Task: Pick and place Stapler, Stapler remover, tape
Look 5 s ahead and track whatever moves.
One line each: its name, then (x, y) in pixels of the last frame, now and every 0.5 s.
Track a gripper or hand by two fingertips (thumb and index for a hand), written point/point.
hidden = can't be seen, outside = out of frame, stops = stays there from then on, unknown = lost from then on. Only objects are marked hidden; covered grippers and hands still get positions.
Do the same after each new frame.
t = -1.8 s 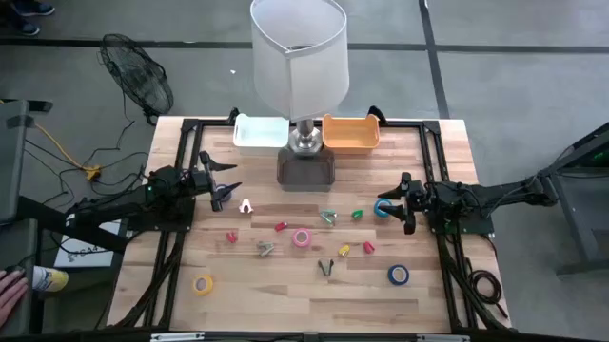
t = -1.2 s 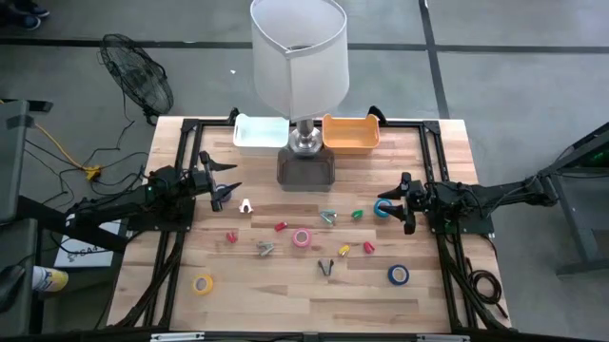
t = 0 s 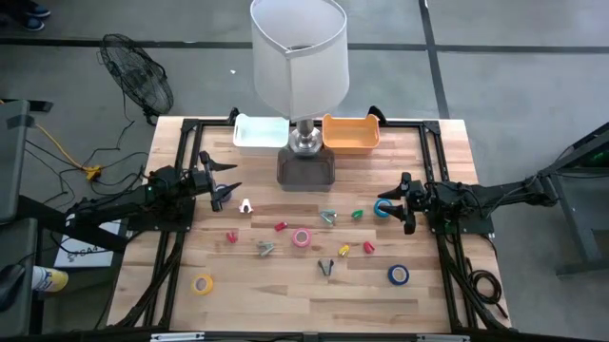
robot's left gripper: (239, 168)/(243, 184) (239, 168)/(243, 184) (240, 172)/(243, 188) (234, 173)/(236, 190) (234, 179)/(238, 193) (229, 188)/(236, 199) (225, 193)/(232, 203) (218, 193)/(225, 204) (222, 196)/(228, 207) stops

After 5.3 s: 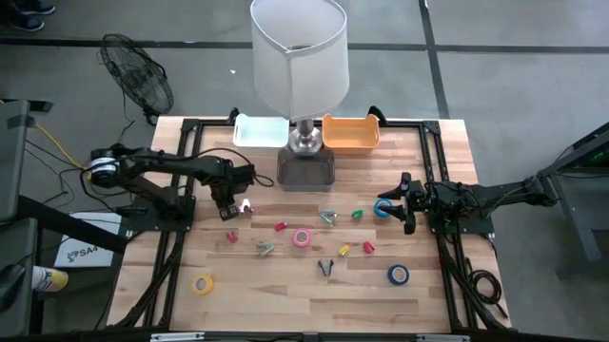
purple tape roll: hidden hidden hidden (254, 126) (253, 136) (253, 143) stops
human hand: outside outside outside (223, 321)/(210, 314) (229, 312)/(216, 305) (231, 307)/(217, 300) (216, 322)/(201, 315) (200, 336)/(185, 330) outside outside outside
robot's left gripper: (224, 202)/(225, 204) (234, 183)/(235, 185) (237, 148)/(238, 151) (247, 136)/(248, 138) (247, 137)/(247, 141) (247, 136)/(247, 145) (236, 129)/(237, 139) (220, 133)/(224, 142) (221, 163)/(224, 173) (230, 188)/(231, 199) (226, 213)/(224, 224)

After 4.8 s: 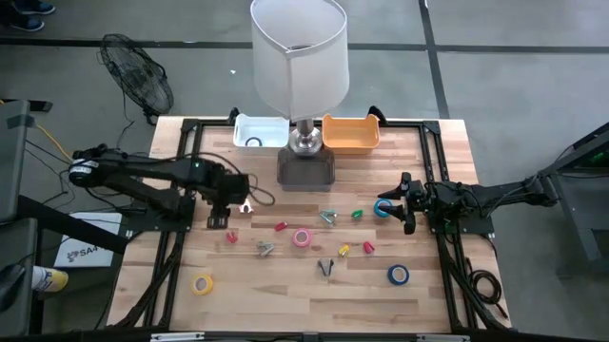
robot's left gripper: (229, 202)/(228, 213) (217, 226)/(214, 238) (197, 244)/(198, 255) (197, 258)/(202, 267) (203, 274)/(208, 284) (200, 274)/(204, 285) (197, 270)/(198, 282) (199, 271)/(200, 282) (198, 273)/(198, 284) (200, 274)/(200, 276) (227, 251)/(227, 253)

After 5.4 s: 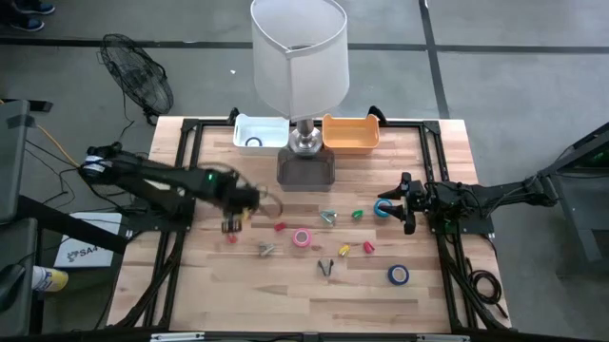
yellow tape roll: (241, 213) (249, 158) (254, 127) (257, 133) (254, 135) (252, 138) stops
human hand: outside outside (231, 310)/(211, 306) (249, 292)/(231, 285) (248, 291)/(230, 283) (247, 290)/(229, 282) (240, 298)/(223, 289) (226, 314)/(210, 306) (213, 328)/(196, 321) (205, 338)/(188, 331) outside
robot's left gripper: (240, 202)/(240, 204) (242, 149)/(243, 151) (248, 121)/(250, 123) (249, 130)/(250, 132) (247, 134)/(249, 137) (244, 127)/(249, 135) (238, 119)/(243, 128) (230, 121)/(236, 131) (214, 128)/(220, 138) (206, 144)/(212, 154) (217, 163)/(221, 173)

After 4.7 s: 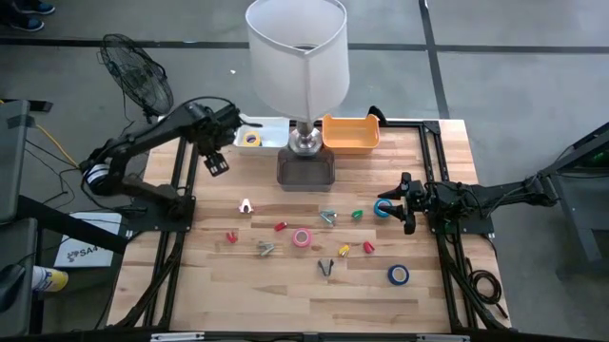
robot's left gripper: (208, 152)/(213, 162) (228, 170)/(231, 182) (233, 175)/(234, 188) (225, 163)/(229, 176) (227, 159)/(231, 171) (243, 163)/(247, 174) (243, 163)/(247, 175) (244, 167)/(247, 179) (242, 172)/(244, 184) stops
robot's right gripper: (378, 207)/(377, 197) (378, 207)/(377, 197) (378, 207)/(377, 197) (378, 207)/(377, 197) (377, 205)/(378, 196) (378, 205)/(377, 199) (389, 204)/(392, 197) (385, 215)/(388, 206) (384, 225)/(385, 214) (382, 222)/(383, 212) (380, 222)/(381, 219)

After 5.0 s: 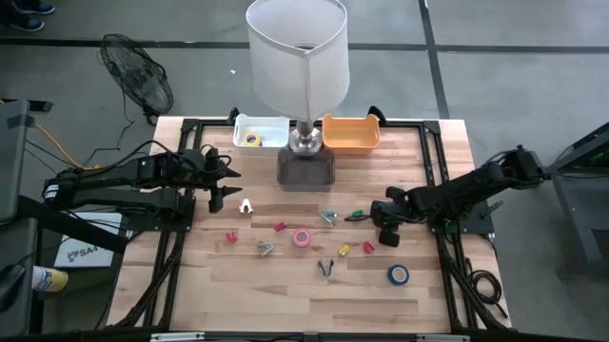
light blue tape roll: hidden (359, 216) (322, 183) (290, 179) (283, 172) (281, 167) stops
robot's left gripper: (240, 175)/(242, 188) (245, 170)/(247, 183) (257, 162)/(258, 176) (272, 156)/(272, 171) (271, 154)/(271, 170) (270, 150)/(271, 166) (271, 150)/(272, 165) (270, 148)/(272, 164) (281, 148)/(283, 163) (282, 154)/(283, 158) (282, 152)/(282, 154)
robot's right gripper: (380, 222)/(381, 219) (355, 223)/(355, 221) (319, 193)/(319, 191) (290, 191)/(290, 189) (282, 183)/(282, 181) (278, 176)/(278, 174) (278, 175)/(278, 173) (277, 177)/(277, 175) (277, 178)/(277, 176) (277, 181)/(277, 179) (278, 182)/(278, 173)

